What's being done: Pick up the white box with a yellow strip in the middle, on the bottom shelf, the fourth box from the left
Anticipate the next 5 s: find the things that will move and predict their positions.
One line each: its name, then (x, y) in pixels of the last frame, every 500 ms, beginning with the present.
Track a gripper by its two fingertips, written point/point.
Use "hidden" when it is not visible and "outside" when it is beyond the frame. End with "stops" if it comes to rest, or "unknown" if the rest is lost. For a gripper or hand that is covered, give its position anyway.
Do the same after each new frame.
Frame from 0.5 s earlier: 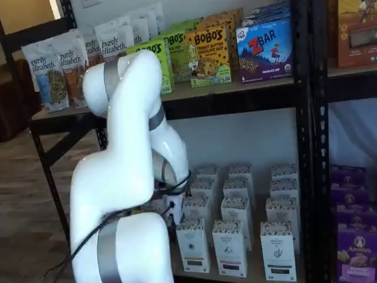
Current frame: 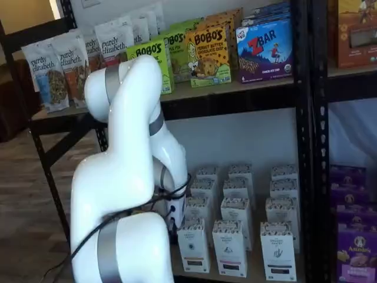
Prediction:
gripper: (175, 238)/(181, 219) (177, 235)/(182, 215) (180, 232)/(185, 212) (184, 229)/(189, 210) (187, 231)/(192, 213) (189, 235)/(194, 217) (191, 236)/(195, 218) (192, 236)/(197, 218) (192, 236)/(197, 218) (192, 237)/(196, 219) (191, 236)/(195, 223)

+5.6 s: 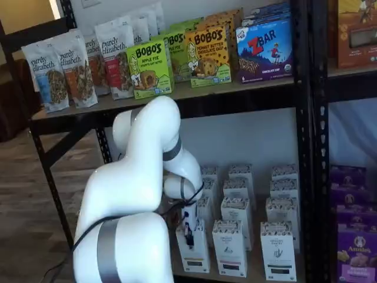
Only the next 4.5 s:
white box with yellow strip: (193, 245) (193, 246) (192, 247) (189, 249) (186, 251) (182, 251) (179, 247) (177, 239) (174, 229) (172, 218)
gripper: (191, 237)/(194, 223) (191, 236)/(194, 224) (190, 236)/(193, 225) (187, 238)/(190, 228) (182, 242)/(185, 231) (178, 241)/(181, 230) (174, 235)/(178, 223) (174, 227)/(178, 215) (170, 214)/(174, 202) (167, 205)/(172, 193)

